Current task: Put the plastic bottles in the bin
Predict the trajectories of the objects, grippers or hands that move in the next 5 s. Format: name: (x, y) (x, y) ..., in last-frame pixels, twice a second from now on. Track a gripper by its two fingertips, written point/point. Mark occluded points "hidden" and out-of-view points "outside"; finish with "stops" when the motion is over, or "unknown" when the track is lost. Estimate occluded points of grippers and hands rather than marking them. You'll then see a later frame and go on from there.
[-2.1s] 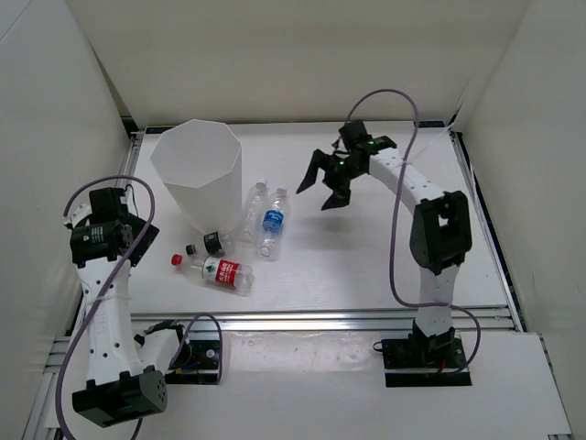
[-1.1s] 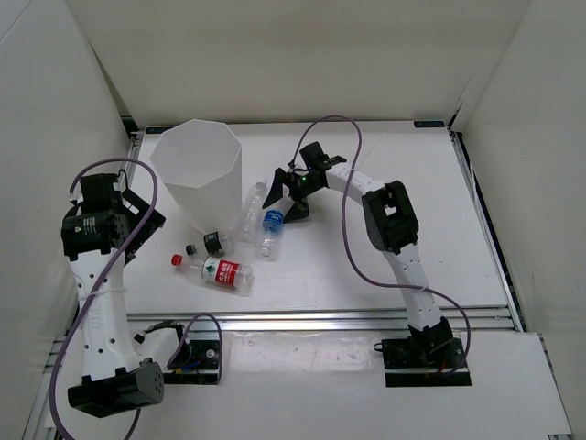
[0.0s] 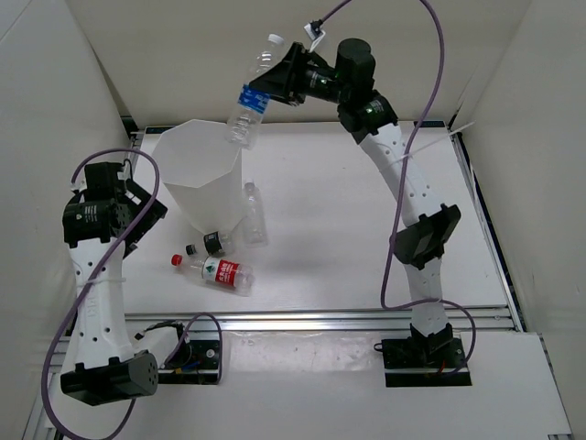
blue-label bottle: (254, 95) (217, 139) (196, 192) (199, 197) (201, 195) (198, 195) (199, 195) (201, 195) (198, 196) stops
clear unlabelled bottle: (254, 215) (254, 215) (254, 215) (254, 215) (254, 215) (255, 215) (259, 214) (256, 215) (257, 219) (272, 207) (281, 147)
robot's left gripper: (135, 244)/(160, 216) (143, 242)/(169, 215) (137, 242)/(163, 215) (140, 251)/(166, 224) (142, 258)/(167, 231) (146, 265)/(171, 238) (150, 266)/(175, 239) (148, 267)/(173, 240) (148, 267)/(173, 241) (149, 269)/(174, 243) (138, 257)/(163, 229)
robot's right gripper: (251, 85)/(258, 91) (226, 101)/(243, 109) (294, 131)/(312, 142) (268, 201)/(285, 212) (248, 206)/(264, 216) (260, 211)/(265, 216) (265, 198)/(279, 212) (259, 191)/(272, 207) (238, 198)/(250, 212) (252, 206)/(259, 216) (263, 115)/(271, 122)

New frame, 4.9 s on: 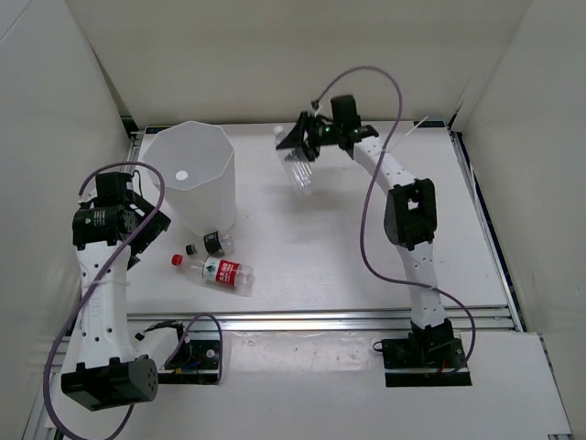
clear unlabelled bottle: (294, 162) (237, 97) (210, 121) (197, 174) (201, 183) (201, 183) (201, 185) (201, 185) (201, 185) (201, 185) hidden
red-label bottle: (214, 270) (214, 270) (214, 270) (214, 270) (214, 270) (213, 276) (218, 279) (191, 234) (173, 167) (186, 149) (189, 170)
robot's left gripper: (138, 257)/(163, 230) (141, 246)/(168, 220) (148, 245)/(175, 220) (165, 272)/(186, 243) (186, 280)/(193, 250) (191, 287)/(198, 257) (200, 277)/(202, 269) (183, 256)/(186, 244) (110, 140)/(114, 127) (125, 138)/(147, 108) (169, 243)/(180, 216)
robot's right gripper: (276, 149)/(283, 159) (219, 78)/(228, 78) (189, 104)/(201, 101) (206, 122)/(233, 116) (268, 128)/(297, 117) (304, 152)/(332, 143) (315, 156)/(343, 148) (313, 167)/(340, 159) (311, 172)/(337, 164) (322, 171)/(348, 162) (334, 174)/(362, 167)

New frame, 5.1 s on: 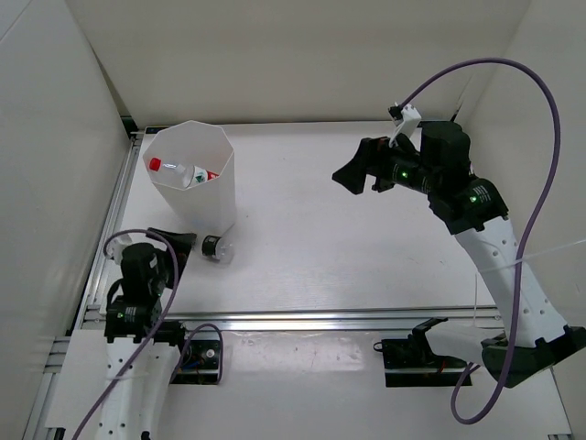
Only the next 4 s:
small black-label bottle: (211, 247) (211, 247) (211, 247) (211, 246) (211, 245) (214, 247) (178, 146) (186, 122) (209, 151)
robot's left gripper: (183, 261)/(193, 234) (205, 274)/(213, 247) (199, 269)/(206, 242) (202, 263)/(208, 237) (205, 252)/(208, 229) (209, 255)/(212, 239) (177, 166)/(182, 152) (176, 149)/(188, 124) (126, 210)/(147, 184)
robot's right gripper: (334, 175)/(361, 168) (331, 179)/(357, 172) (334, 180)/(360, 173) (335, 177)/(361, 169) (337, 181)/(364, 173) (338, 179)/(365, 171) (329, 177)/(354, 172) (326, 173)/(352, 170) (353, 168)/(381, 174)

